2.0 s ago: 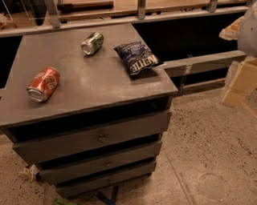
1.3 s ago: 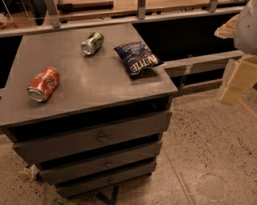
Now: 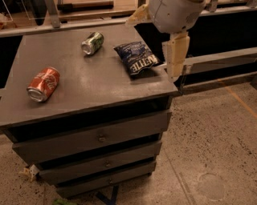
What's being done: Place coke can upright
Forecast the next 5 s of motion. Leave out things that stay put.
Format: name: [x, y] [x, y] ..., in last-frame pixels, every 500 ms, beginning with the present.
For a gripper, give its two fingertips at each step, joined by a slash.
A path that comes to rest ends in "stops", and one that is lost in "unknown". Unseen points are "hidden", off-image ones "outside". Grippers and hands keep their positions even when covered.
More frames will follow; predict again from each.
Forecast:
robot gripper with yellow fingers: [126, 24]/[172, 81] [120, 22]/[168, 77] [104, 16]/[156, 64] [78, 16]/[134, 55] [54, 31]/[114, 56] [48, 48]/[105, 64] [39, 58]/[95, 70] [28, 63]/[85, 76] [18, 67]/[75, 82] [9, 74]/[67, 86] [11, 72]/[64, 82]

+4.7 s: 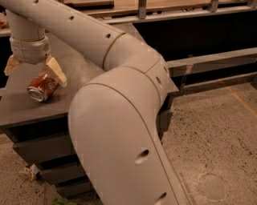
red Coca-Cola can: [43, 84] [43, 84] [42, 84] [42, 83] [44, 79] [49, 64] [55, 55] [63, 49] [64, 49] [72, 47] [77, 47]
robot gripper with yellow fingers: [6, 74]/[65, 85] [14, 71]/[64, 81] [25, 72]/[60, 80] [33, 74]/[57, 79] [34, 70]/[59, 75] [36, 53]/[63, 62] [40, 42]/[68, 54] [48, 35]/[76, 48] [49, 35]/[77, 48] [57, 33]/[82, 43] [61, 33]/[84, 39]

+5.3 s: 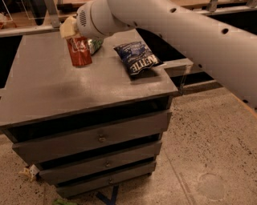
red Coca-Cola can: [79, 48] [78, 49] [76, 52] [75, 55] [73, 58] [72, 63] [73, 67] [72, 68] [70, 69] [70, 75] [69, 77]
robot gripper with yellow fingers: [63, 34]/[84, 38] [61, 36]/[83, 39] [60, 39]/[82, 40] [59, 44]/[81, 42] [57, 49]/[80, 44] [57, 55]/[79, 49] [57, 61]/[79, 53] [57, 63]/[79, 54] [55, 64]/[77, 54] [55, 70]/[77, 60] [55, 72]/[76, 62]

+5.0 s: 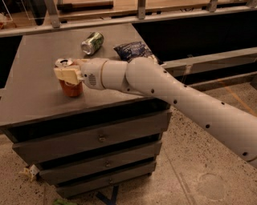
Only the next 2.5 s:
red Coca-Cola can: [69, 77] [67, 79] [65, 80] stops
robot gripper with yellow fingers: [55, 72]/[76, 62] [53, 74]/[75, 63] [48, 79]/[74, 63] [46, 84]/[78, 61] [54, 85]/[88, 57] [59, 85]/[95, 54]

